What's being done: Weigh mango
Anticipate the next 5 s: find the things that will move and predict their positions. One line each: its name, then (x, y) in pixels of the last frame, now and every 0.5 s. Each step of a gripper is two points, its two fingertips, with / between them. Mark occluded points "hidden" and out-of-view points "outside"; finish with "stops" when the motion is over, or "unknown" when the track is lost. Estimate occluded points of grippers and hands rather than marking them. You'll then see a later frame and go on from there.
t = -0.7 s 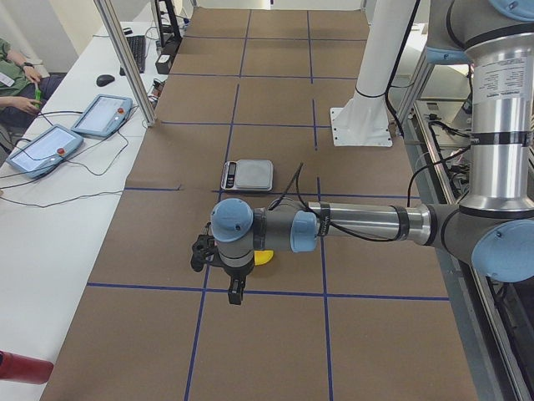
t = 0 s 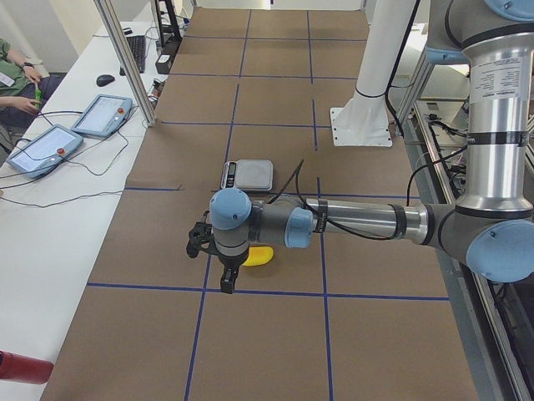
yellow mango: (255, 256) (255, 256) (255, 256) (255, 256) (255, 256) (250, 231) (244, 201) (241, 180) (246, 174) (250, 168) (251, 167)
black robot gripper: (226, 292)/(229, 285) (237, 280)/(239, 271) (249, 268)/(249, 257) (255, 267)/(255, 254) (260, 268)/(259, 255) (255, 242)/(254, 230) (248, 211)/(248, 200) (245, 189)/(245, 179) (250, 183)/(249, 174) (255, 176)/(253, 168) (246, 171)/(245, 164)

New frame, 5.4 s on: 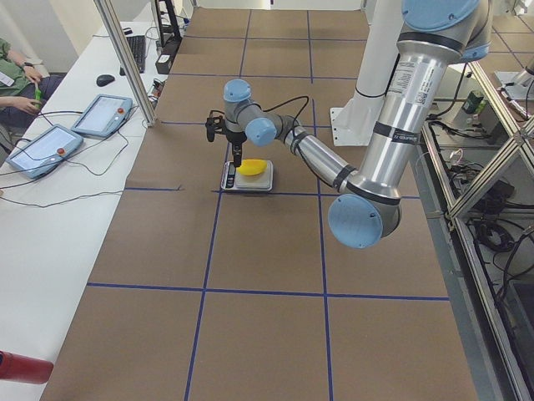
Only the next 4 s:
black robot gripper: (237, 166)/(237, 160) (225, 217)/(226, 210) (214, 265)/(217, 258) (224, 277)/(226, 270) (234, 290)/(235, 283) (244, 302)/(244, 295) stops

